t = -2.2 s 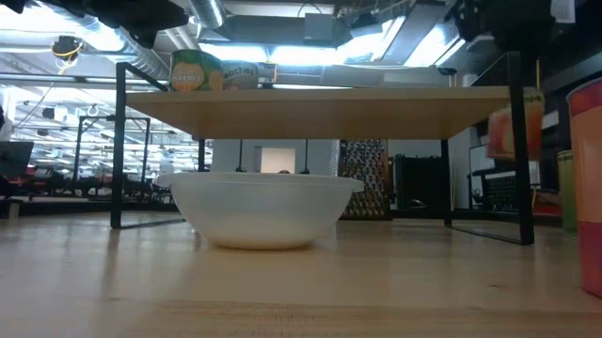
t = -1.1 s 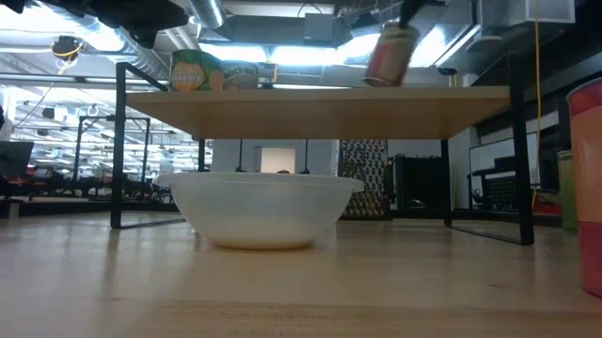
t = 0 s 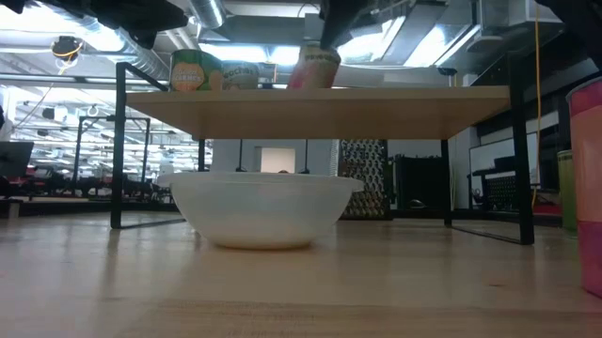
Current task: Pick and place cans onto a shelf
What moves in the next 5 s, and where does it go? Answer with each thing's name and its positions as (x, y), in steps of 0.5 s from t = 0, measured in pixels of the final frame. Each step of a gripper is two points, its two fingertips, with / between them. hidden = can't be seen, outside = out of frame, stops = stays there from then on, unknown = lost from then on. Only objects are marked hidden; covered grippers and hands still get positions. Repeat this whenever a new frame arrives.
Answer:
pineapple can: (312, 75) (303, 70) (303, 75) (303, 78) (301, 80) stops
robot's left gripper: (186, 20)/(183, 16) (186, 20)/(183, 16) (186, 20)/(183, 16) (186, 21)/(183, 17) (186, 21)/(183, 17) (186, 21)/(183, 17) (186, 21)/(183, 17) (178, 11)/(173, 6) stops
robot's right gripper: (325, 46)/(325, 46) (316, 43)/(316, 43) (315, 54)/(315, 54) (315, 54)/(315, 55) (310, 54)/(310, 54) (305, 51)/(305, 54) (309, 39)/(308, 43) outside outside outside outside

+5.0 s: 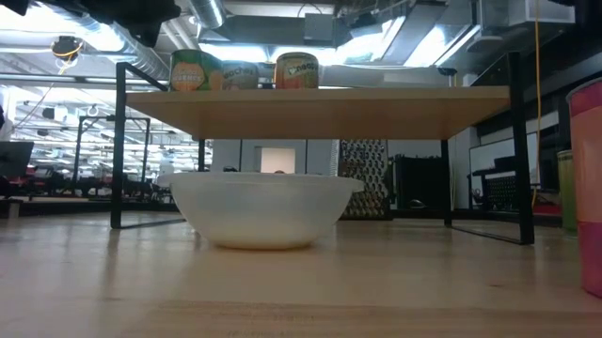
robot's left gripper: (178, 10)/(173, 5) (178, 10)/(172, 5) outside outside outside outside outside outside outside outside outside

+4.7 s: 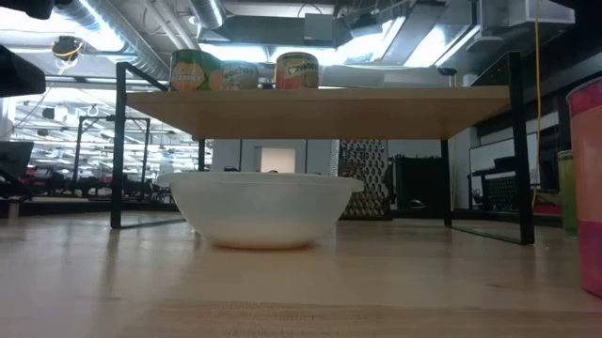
short pineapple rings can: hidden hidden hidden hidden (75, 1) (143, 28) (211, 55) (279, 82) (267, 85) stops
robot's left gripper: outside outside outside outside outside outside (279, 51)/(279, 51) (275, 72)/(275, 72) (264, 76)/(264, 75) stops

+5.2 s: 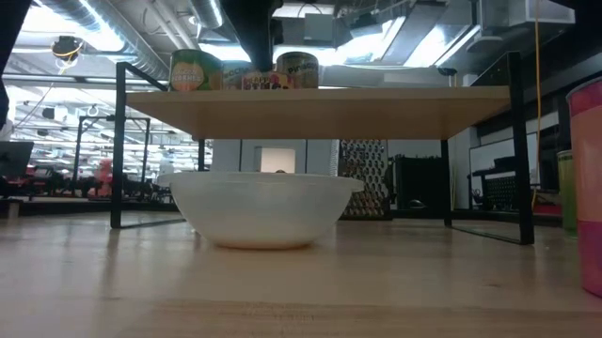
robot's left gripper: (266, 78)/(263, 72) (266, 77)/(263, 71) (267, 34)/(265, 25) outside outside outside outside outside outside outside outside

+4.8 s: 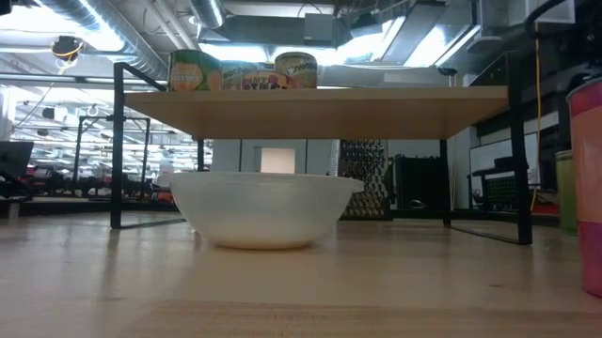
light green oranges can: (581, 192) (582, 192) (580, 170) (567, 95) (540, 47) (463, 21) (395, 34) (367, 65) (354, 76) stops
robot's right gripper: outside outside outside outside outside outside outside (372, 34)/(372, 34) (365, 46)/(365, 46) stops

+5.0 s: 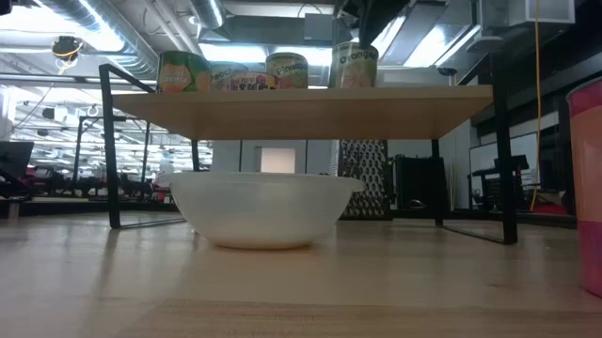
robot's right gripper: (365, 45)/(364, 46) (366, 43)/(361, 47) (367, 42)/(360, 48) (379, 30)/(371, 36) outside outside/(519, 4) (565, 73)/(552, 81) (565, 89)/(552, 96) stops

